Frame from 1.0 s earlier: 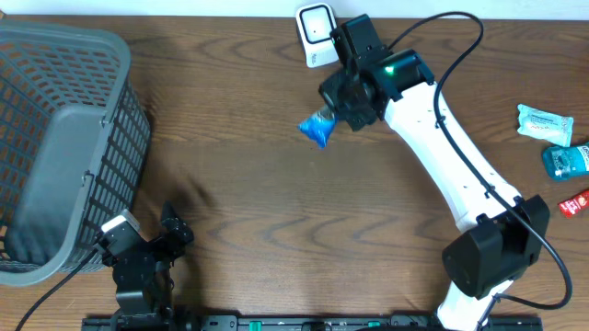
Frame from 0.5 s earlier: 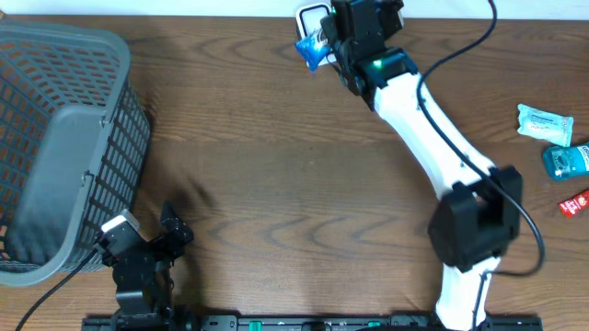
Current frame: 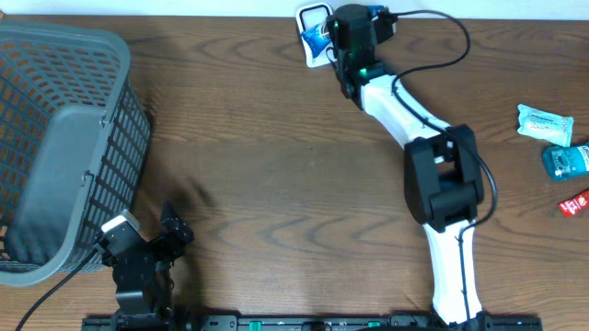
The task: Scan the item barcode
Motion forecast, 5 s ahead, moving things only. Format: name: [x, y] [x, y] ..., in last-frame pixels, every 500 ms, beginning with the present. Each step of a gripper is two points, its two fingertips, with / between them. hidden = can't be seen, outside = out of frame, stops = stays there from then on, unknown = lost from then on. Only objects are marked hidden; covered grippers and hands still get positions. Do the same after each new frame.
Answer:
blue snack packet: [331, 35] [325, 33] [366, 39] [493, 65] [562, 108] [572, 113] [573, 111] hidden hidden [572, 109] [572, 109]
robot's right gripper: [342, 14]/[342, 14] [333, 10]/[333, 10] [372, 23]/[372, 23] [529, 52]/[529, 52] outside outside outside [447, 1]/[499, 27] [443, 19]/[505, 28] [470, 84]/[535, 90] [461, 166]/[519, 174]

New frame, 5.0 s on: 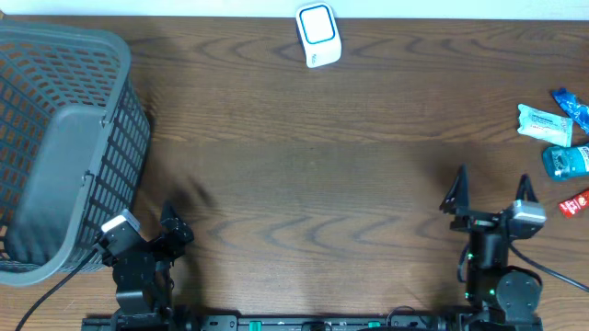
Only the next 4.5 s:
robot's left gripper: [126, 228]/[166, 204] [126, 228]/[166, 204] [126, 228]/[166, 204] [126, 228]/[166, 204] [131, 203]/[171, 184] [143, 194]/[189, 184] [149, 191]/[196, 186] stops
robot's right gripper: [461, 166]/[519, 174] [445, 182]/[496, 189] stops

